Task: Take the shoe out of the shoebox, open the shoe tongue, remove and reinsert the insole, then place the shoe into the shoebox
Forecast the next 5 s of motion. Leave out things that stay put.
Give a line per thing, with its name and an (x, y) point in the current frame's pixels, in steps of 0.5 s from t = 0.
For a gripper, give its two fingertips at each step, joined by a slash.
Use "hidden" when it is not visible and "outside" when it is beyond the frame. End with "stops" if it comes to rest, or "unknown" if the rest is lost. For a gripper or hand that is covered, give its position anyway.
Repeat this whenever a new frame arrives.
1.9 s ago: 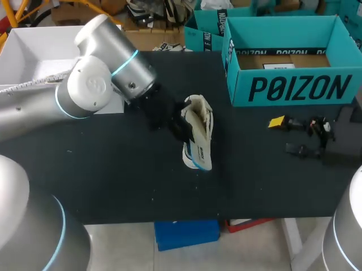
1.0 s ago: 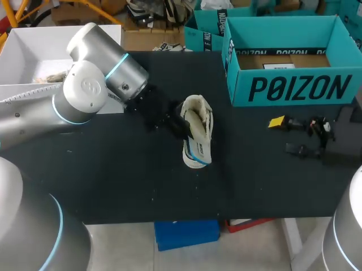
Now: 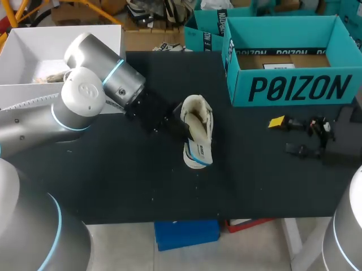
robot's left gripper: (194, 141)/(194, 141) (194, 134)/(193, 135) (193, 134)/(192, 135) (204, 130)/(188, 144) (197, 142)/(190, 148) (194, 144)/(193, 145) (193, 140)/(192, 140) (192, 137)/(191, 138) (193, 133)/(192, 134) (204, 129)/(191, 139) (201, 139)/(191, 147)

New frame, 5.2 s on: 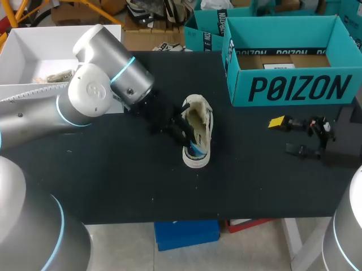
robot's left gripper: (197, 143)/(193, 146) (195, 143)/(194, 144) (195, 140)/(193, 141) (198, 139)/(197, 139) (199, 146)/(197, 147) (206, 129)/(191, 139) (197, 135)/(189, 139) (198, 139)/(198, 139) (199, 145)/(199, 145) (197, 152)/(197, 152) (200, 152)/(200, 152)

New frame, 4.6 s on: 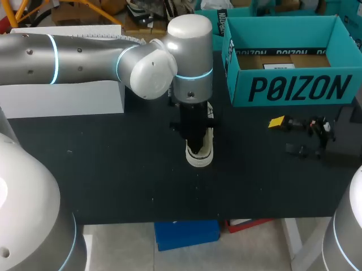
robot's left gripper: (197, 153)/(197, 153) (200, 151)/(200, 151) (201, 128)/(201, 128) (187, 108)/(187, 108) (183, 101)/(183, 101) (190, 95)/(190, 95) (197, 102)/(197, 102) (197, 110)/(197, 110) (197, 118)/(197, 118) (194, 104)/(194, 104) (194, 106)/(194, 107)

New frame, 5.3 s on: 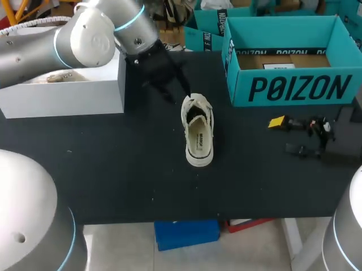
black and white canvas sneaker: (199, 130) (199, 130) (199, 130) (199, 130) (199, 130) (199, 130) (199, 130) (199, 130) (201, 128) (189, 111) (168, 84)
white insole with blue underside: (198, 132) (198, 132) (198, 132) (198, 132) (198, 132) (198, 132) (198, 132) (198, 132) (200, 130) (190, 113) (169, 86)
robot's left gripper: (190, 97)/(178, 103) (182, 108)/(169, 112) (186, 114)/(172, 117) (191, 115)/(178, 118) (187, 126)/(176, 127) (191, 128)/(180, 129) (191, 130)/(181, 131) (192, 131)/(183, 132) (190, 131)/(189, 131) (196, 111)/(195, 111) (189, 78)/(188, 79)

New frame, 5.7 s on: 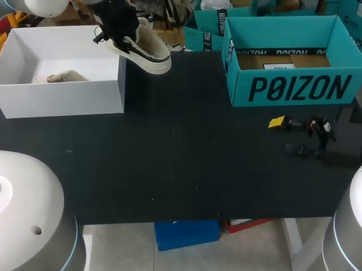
black and white canvas sneaker: (139, 46) (101, 41) (79, 39) (71, 39) (70, 41) (67, 40) (60, 42) (61, 51) (65, 59) (67, 64) (68, 68)
robot's left gripper: (132, 51)/(131, 52) (95, 45)/(95, 46) (76, 45)/(76, 46) (69, 47)/(68, 48) (69, 47)/(69, 48) (69, 47)/(69, 48) (58, 47)/(57, 48) (63, 57)/(63, 58) (68, 65)/(68, 66) (68, 65)/(68, 66) (70, 59)/(67, 70)

